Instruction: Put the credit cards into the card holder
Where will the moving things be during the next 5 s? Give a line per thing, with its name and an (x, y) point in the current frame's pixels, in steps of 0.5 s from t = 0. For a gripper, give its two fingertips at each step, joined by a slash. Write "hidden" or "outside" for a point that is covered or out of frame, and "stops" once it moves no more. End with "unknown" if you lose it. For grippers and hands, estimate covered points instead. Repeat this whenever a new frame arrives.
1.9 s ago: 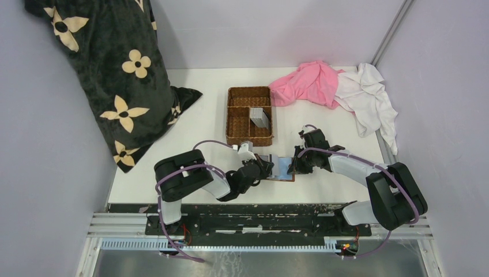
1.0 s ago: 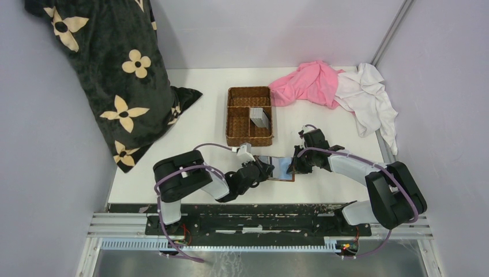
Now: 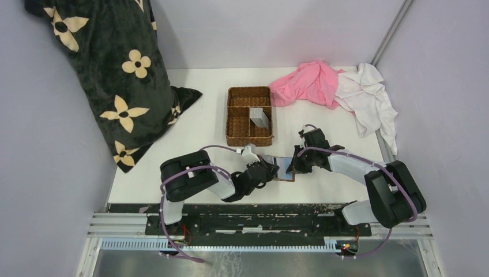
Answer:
brown card holder: (276, 168) (278, 169) (276, 171) (276, 170) (277, 168) (277, 167) (273, 168) (266, 170) (258, 172) (251, 173) (249, 174)
grey credit card with black stripe: (275, 168) (277, 168) (272, 170) (271, 170) (274, 168) (276, 167) (275, 167) (270, 168) (262, 170) (255, 173) (254, 174)
robot's left gripper: (278, 168)/(278, 168) (279, 170)/(282, 168) (276, 171)/(282, 169) (275, 170)/(281, 168) (276, 168)/(284, 166) (277, 168)/(285, 167) (272, 169)/(285, 168) (266, 170)/(280, 170) (258, 173)/(272, 171) (251, 175)/(266, 173) (250, 175)/(264, 173)
robot's right gripper: (287, 172)/(287, 172) (291, 171)/(293, 171) (296, 172)/(298, 172) (297, 172)/(298, 172) (297, 171)/(297, 171) (297, 168)/(298, 168) (295, 165)/(295, 165) (293, 164)/(293, 164) (291, 164)/(291, 164) (281, 161)/(282, 161) (270, 168)/(270, 168)

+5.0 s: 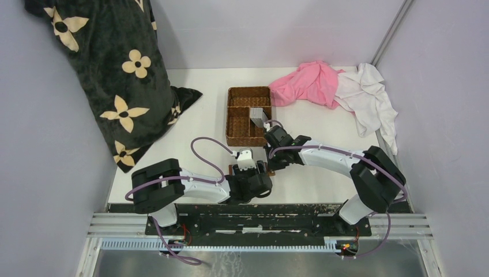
robot's left gripper: (251, 175)/(264, 173) (250, 175)/(264, 173) (242, 175)/(257, 171) (231, 178)/(247, 173) (224, 178)/(231, 176) (231, 176)/(231, 176) (234, 176)/(234, 176) (239, 175)/(239, 175) (241, 174)/(241, 174) (240, 173)/(240, 173) (223, 165)/(233, 162)
robot's right gripper: (269, 169)/(269, 169) (266, 170)/(266, 170) (260, 167)/(260, 167) (257, 167)/(257, 167) (257, 167)/(257, 167) (257, 167)/(257, 167) (257, 167)/(257, 167) (257, 167)/(257, 167) (257, 167)/(257, 167) (257, 166)/(257, 166) (258, 163)/(268, 160)

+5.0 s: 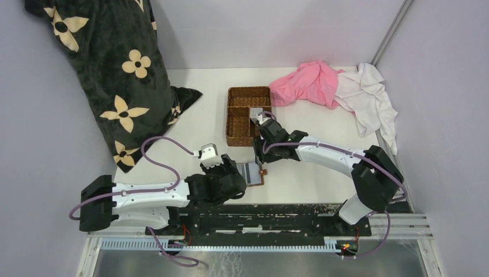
grey credit card with black stripe: (261, 119) hidden (261, 119) (261, 119) (261, 119) (261, 119) (261, 119) (262, 122) (263, 133) (264, 153) (264, 174)
robot's left gripper: (222, 164)/(233, 161) (206, 148)/(221, 141) (211, 141)/(225, 135) (217, 136)/(231, 131) (222, 136)/(235, 131) (226, 136)/(238, 133) (226, 136)/(238, 133) (227, 136)/(238, 133) (228, 134)/(239, 132) (246, 147)/(254, 151) (258, 164)/(263, 169)
robot's right gripper: (257, 161)/(267, 158) (248, 124)/(257, 121) (257, 111)/(266, 110) (259, 115)/(268, 114) (260, 116)/(269, 117) (260, 116)/(264, 117) (259, 115)/(262, 116) (261, 116)/(262, 116) (269, 127)/(269, 127) (274, 158)/(274, 158) (270, 166)/(270, 166)

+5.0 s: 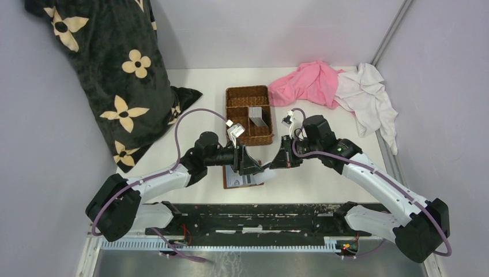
grey credit card with black stripe: (264, 175) (265, 176) (263, 176) (260, 173) (258, 168) (256, 163) (255, 163) (254, 166) (259, 169) (265, 168) (266, 167)
robot's left gripper: (258, 164)/(263, 169) (264, 171)/(264, 171) (264, 170)/(264, 170) (251, 165)/(251, 165) (250, 161)/(250, 161) (252, 159)/(252, 159) (251, 159)/(251, 159) (236, 159)/(238, 158) (226, 171)/(226, 171) (229, 169)/(230, 169) (230, 169)/(230, 169)
robot's right gripper: (270, 166)/(270, 166) (270, 167)/(270, 167) (269, 162)/(272, 163) (272, 157)/(276, 157) (265, 159)/(268, 159) (258, 160)/(261, 161) (256, 159)/(256, 159) (254, 163)/(254, 163) (261, 165)/(261, 165) (265, 163)/(265, 163) (267, 162)/(267, 162)

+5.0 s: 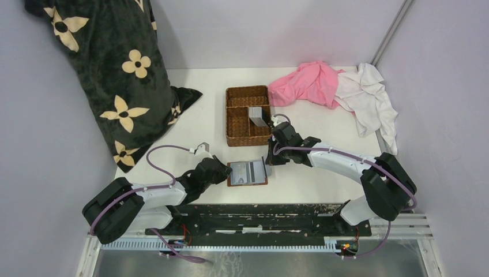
grey credit card with black stripe: (266, 167) (267, 166) (267, 167) (268, 165) (268, 165) (269, 168) (265, 166) (255, 166) (250, 167) (252, 167) (256, 167)
robot's right gripper: (267, 162)/(267, 162) (267, 162)/(267, 162) (268, 162)/(268, 162) (270, 162)/(270, 162) (268, 161)/(268, 161) (270, 165)/(270, 165) (266, 163)/(266, 163) (256, 163)/(256, 163) (250, 164)/(250, 164) (253, 162)/(253, 162) (257, 163)/(257, 163)

